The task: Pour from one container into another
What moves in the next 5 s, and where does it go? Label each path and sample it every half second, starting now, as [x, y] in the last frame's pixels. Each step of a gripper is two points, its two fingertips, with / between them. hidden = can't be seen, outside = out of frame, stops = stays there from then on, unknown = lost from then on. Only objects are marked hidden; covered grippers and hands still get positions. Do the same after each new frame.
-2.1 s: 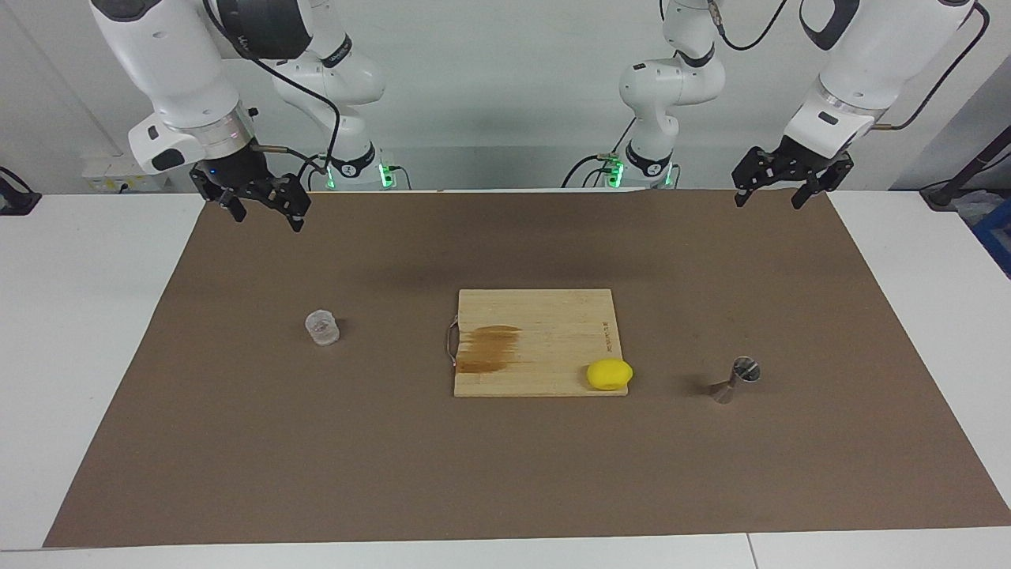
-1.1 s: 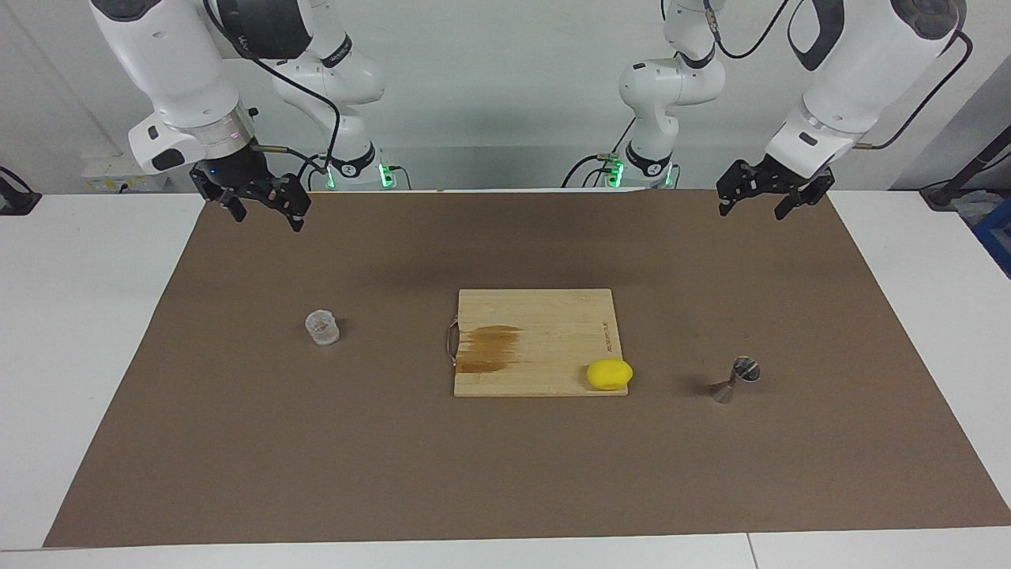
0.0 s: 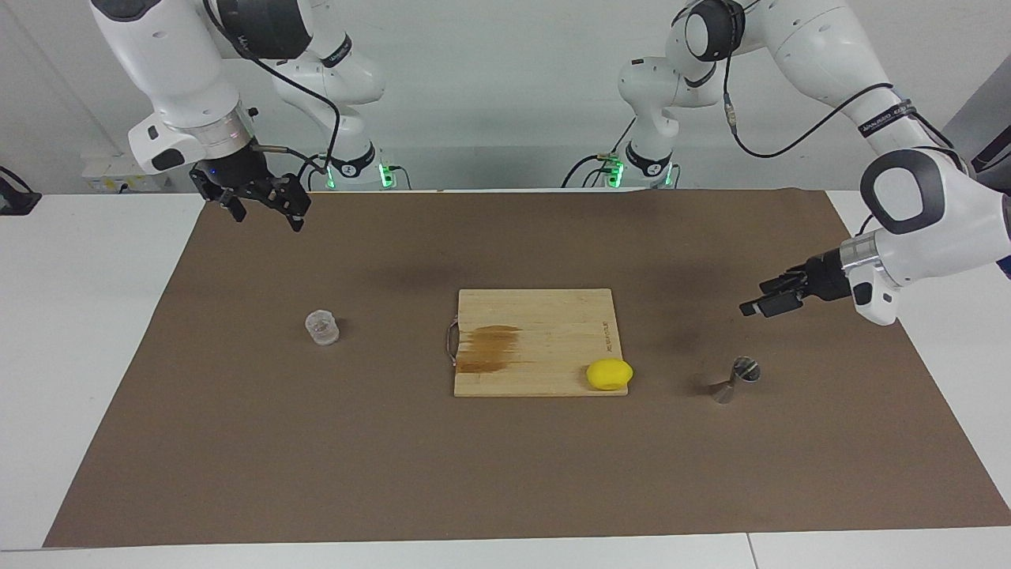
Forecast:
metal jigger: [735, 379] [735, 379] [735, 379] [735, 379] [735, 379] [735, 379] [735, 379] [734, 379] [734, 379] [729, 378] [698, 368]
robot's left gripper: [744, 310]/[763, 291] [755, 336]/[749, 297] [774, 362]/[749, 320] [792, 373]/[755, 335] [777, 379]/[740, 340] [770, 382]/[733, 343] [767, 384]/[730, 345] [761, 384]/[730, 353] [758, 384]/[731, 356] [750, 382]/[730, 361] [725, 374]/[707, 350]

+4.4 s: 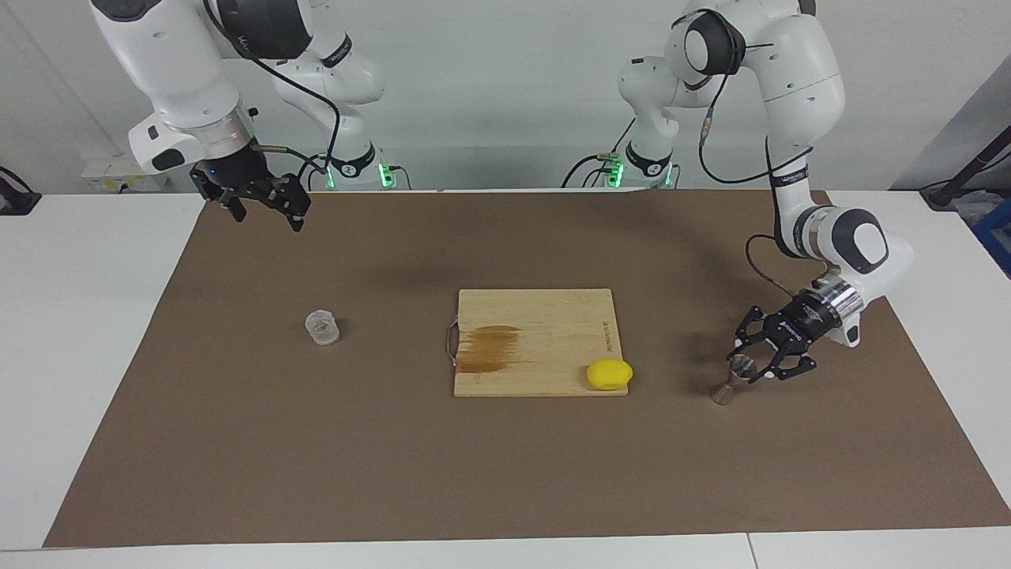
metal jigger: [733, 379] [707, 371] [624, 349] [551, 338] [495, 338] [481, 336] stops
robot's left gripper: [751, 382]/[732, 361] [732, 378]/[713, 354] [645, 349]/[632, 323] [540, 338]/[531, 313] [490, 341]/[480, 317] [479, 337]/[471, 314] [483, 336]/[475, 314] [488, 340]/[475, 308] [501, 326]/[484, 285] [548, 310]/[543, 273] [635, 324]/[636, 292]
robot's right gripper: [244, 217]/[297, 226] [244, 217]/[297, 226] [244, 217]/[297, 226] [245, 218]/[298, 226] [248, 220]/[295, 234] [250, 247]/[281, 273] [272, 273]/[285, 309] [281, 300]/[281, 340] [293, 306]/[291, 343] [298, 315]/[296, 350] [314, 317]/[311, 353]

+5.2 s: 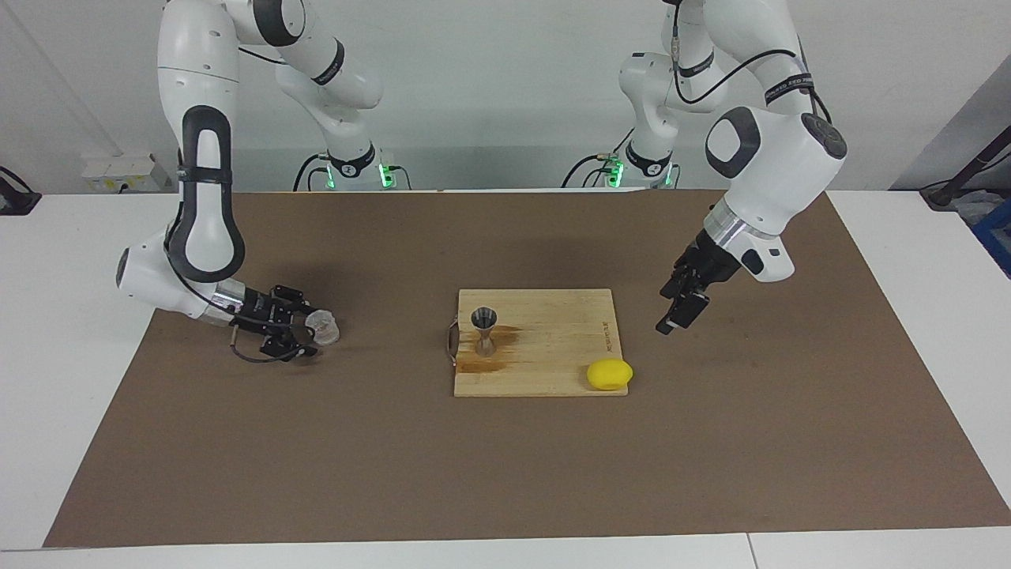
small clear glass: [322, 327] [322, 327] [322, 327] [321, 328] [319, 330] [334, 326] [360, 320] [387, 316] [414, 314] [440, 312] [451, 311]
robot's left gripper: [662, 329]/[665, 297] [693, 321]/[720, 301] [715, 268]/[764, 268] [738, 212]/[790, 215] [744, 212]/[795, 214] [743, 213]/[795, 214] [746, 199]/[799, 201] stops
robot's right gripper: [318, 316]/[315, 351] [326, 315]/[324, 351] [330, 321]/[328, 346] [328, 323]/[326, 347] [325, 328]/[323, 347] [334, 327]/[331, 347] [368, 316]/[367, 338] [391, 317]/[389, 340] [417, 315]/[417, 339] [436, 310]/[438, 333] [438, 312]/[442, 334]

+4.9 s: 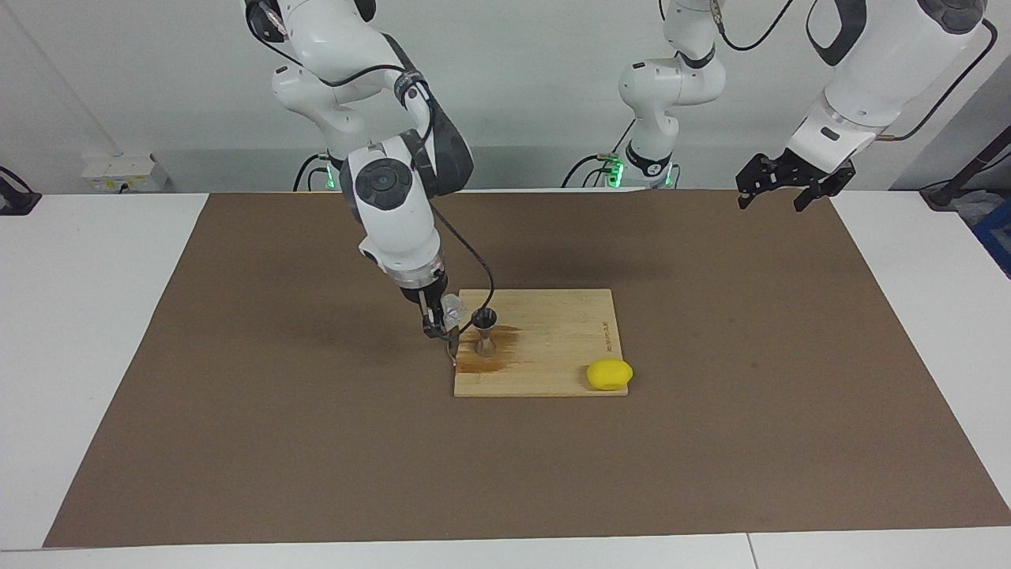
robot's right gripper: [440, 311]/[444, 333] [438, 311]/[442, 333] [449, 316]/[456, 337] [438, 317]/[445, 339] [444, 314]/[453, 335] [444, 313]/[454, 333] [444, 313]/[455, 333] [448, 309]/[458, 329] [455, 304]/[465, 324] [451, 305]/[459, 327] [452, 306]/[457, 328]

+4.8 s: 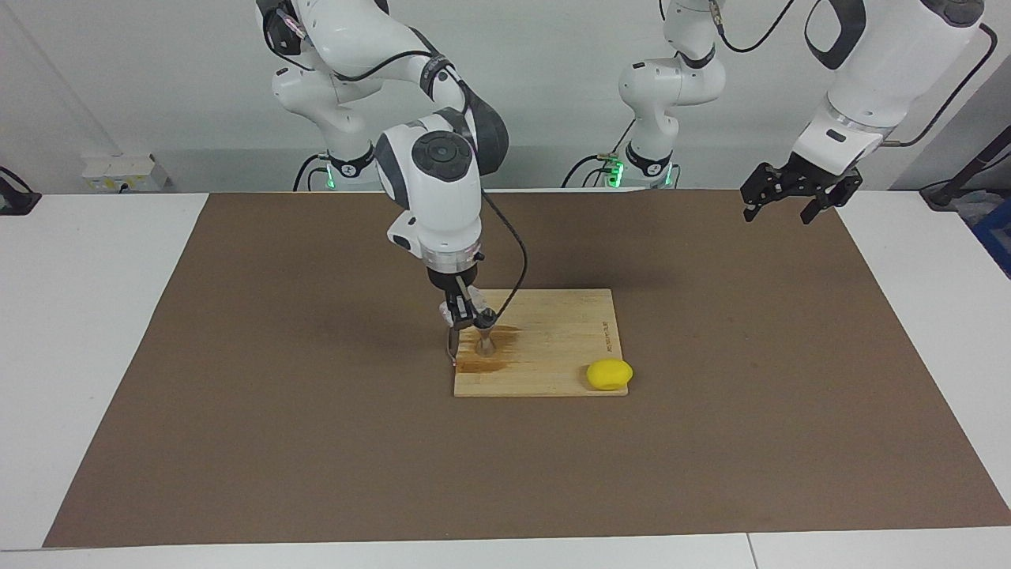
small clear glass: [460, 310] [460, 314] [427, 325] [378, 327] [350, 329] [344, 334] stops
robot's right gripper: [452, 305]/[459, 327] [452, 311]/[456, 334] [425, 325]/[428, 348] [378, 326]/[377, 348] [356, 324]/[355, 345] [349, 333]/[348, 353] [349, 329]/[346, 357] [328, 309]/[330, 342] [292, 285]/[314, 310] [288, 275]/[327, 287] [266, 241]/[312, 249]

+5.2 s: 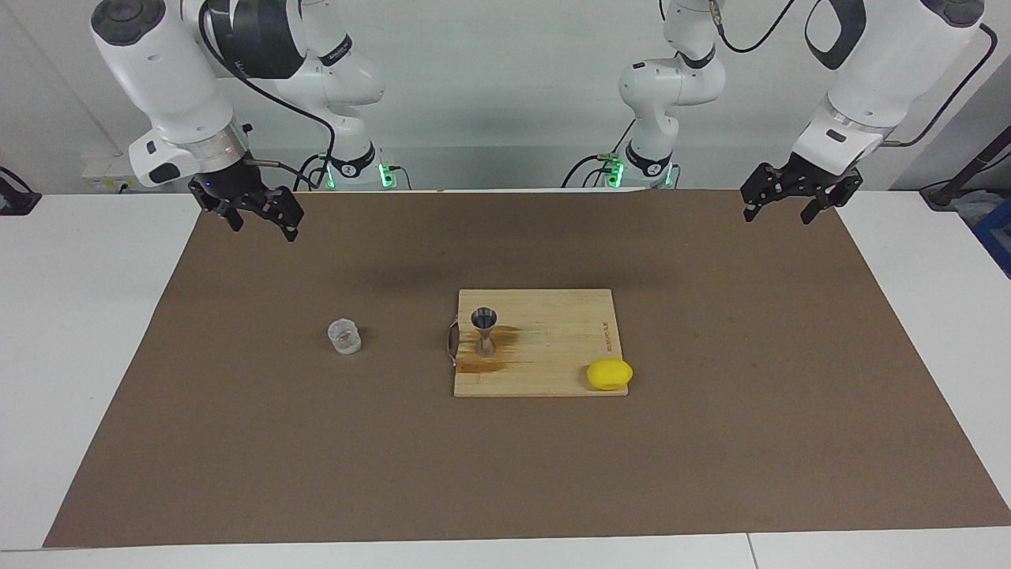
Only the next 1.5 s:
robot's right gripper: [243, 227]/[293, 237] [235, 226]/[288, 236] [252, 219]/[307, 227] [251, 213]/[307, 218]

